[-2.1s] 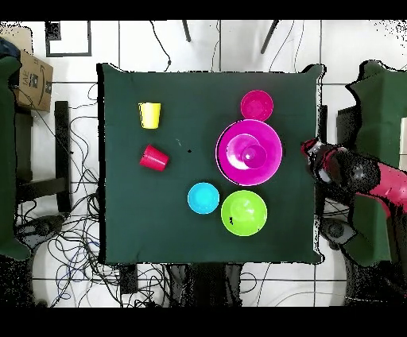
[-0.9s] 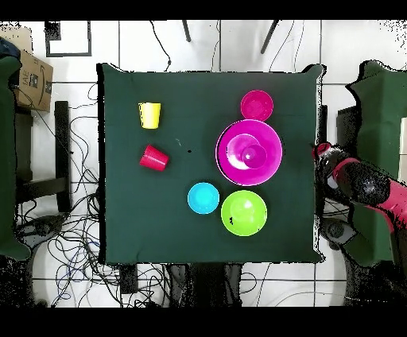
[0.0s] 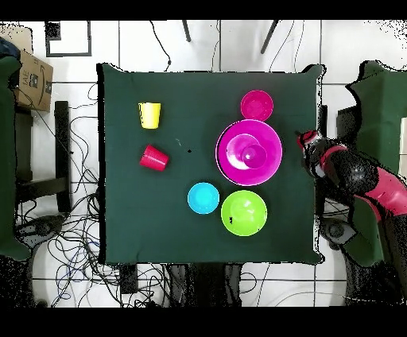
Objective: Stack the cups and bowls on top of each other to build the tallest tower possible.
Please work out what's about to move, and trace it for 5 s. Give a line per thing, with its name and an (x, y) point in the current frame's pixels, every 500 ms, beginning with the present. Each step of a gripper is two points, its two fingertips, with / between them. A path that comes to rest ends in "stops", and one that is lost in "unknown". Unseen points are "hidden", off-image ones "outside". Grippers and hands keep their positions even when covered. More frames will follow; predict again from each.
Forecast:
gripper: (299, 132)/(305, 141) (291, 130)/(298, 138) (281, 122)/(288, 130) (277, 119)/(284, 127) (277, 118)/(284, 126) (278, 112)/(284, 120) (276, 107)/(281, 116) (274, 110)/(279, 120) (273, 110)/(277, 120) (267, 108)/(271, 119) (267, 104)/(270, 115)

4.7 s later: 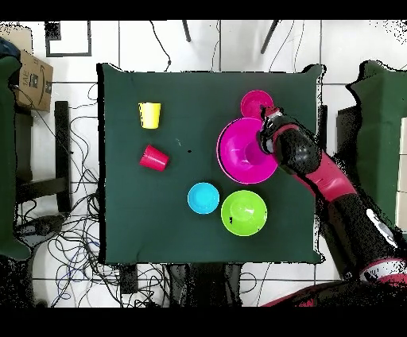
magenta cup: (257, 153) (260, 149) (261, 148) (260, 149) (259, 149) (260, 148) (260, 146) (258, 139) (257, 136) (256, 136) (259, 141)
gripper: (266, 106)/(270, 117) (267, 102)/(270, 112) (265, 104)/(265, 105) (261, 106)/(261, 106) (262, 107)/(262, 107) (263, 109)/(263, 109) (265, 113)/(265, 113) (274, 119)/(274, 119) (286, 127)/(286, 127) (292, 129)/(292, 129) (305, 138)/(305, 138)

